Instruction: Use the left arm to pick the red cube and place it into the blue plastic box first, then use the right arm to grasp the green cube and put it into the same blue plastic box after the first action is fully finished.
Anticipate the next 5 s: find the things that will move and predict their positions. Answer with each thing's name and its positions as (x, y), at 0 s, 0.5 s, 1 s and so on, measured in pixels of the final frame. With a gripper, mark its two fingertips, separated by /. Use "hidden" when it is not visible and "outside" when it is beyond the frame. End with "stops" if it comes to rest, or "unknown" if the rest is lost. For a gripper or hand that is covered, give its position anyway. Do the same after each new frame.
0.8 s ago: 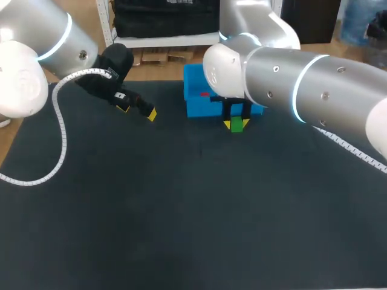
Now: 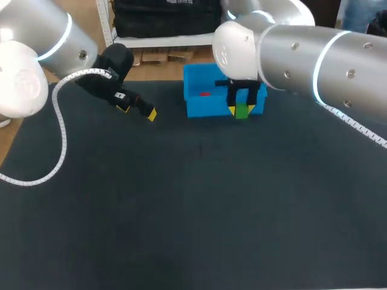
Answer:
green cube: (241, 111) (244, 99) (246, 87) (248, 74) (249, 61) (250, 51) (249, 44) (245, 43) (241, 44) (238, 45) hidden
right gripper: (234, 115)/(249, 114) (236, 103)/(251, 101) (238, 91)/(254, 89) (239, 78)/(256, 75) (240, 64)/(257, 62) (241, 55)/(257, 53) (240, 46)/(257, 44) (237, 45)/(253, 43) (233, 46)/(249, 44) (230, 47)/(246, 45) (229, 51)/(245, 49)

